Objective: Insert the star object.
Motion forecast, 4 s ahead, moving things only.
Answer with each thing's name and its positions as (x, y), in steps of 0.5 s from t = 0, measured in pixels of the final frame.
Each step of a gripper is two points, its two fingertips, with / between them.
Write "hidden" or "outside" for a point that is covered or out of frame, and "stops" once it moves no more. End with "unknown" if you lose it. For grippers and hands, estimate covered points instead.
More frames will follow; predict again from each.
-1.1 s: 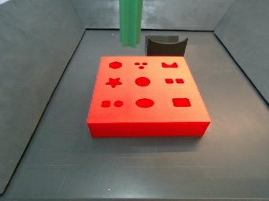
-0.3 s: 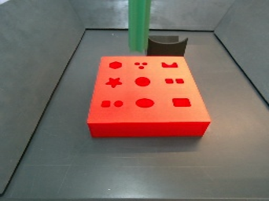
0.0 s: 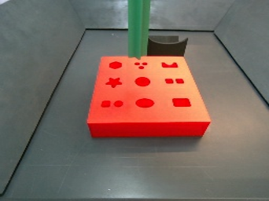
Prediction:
green star peg: (139, 28) (135, 29) (130, 33) (123, 37) (118, 41) (112, 45) (110, 46) (109, 48) (110, 56)
gripper: outside outside (143, 5)/(124, 2) (129, 19)/(112, 14) (128, 26)/(112, 21) (121, 31)/(106, 26) (119, 34)/(104, 29) (117, 35)/(101, 30) (119, 44)/(103, 39)

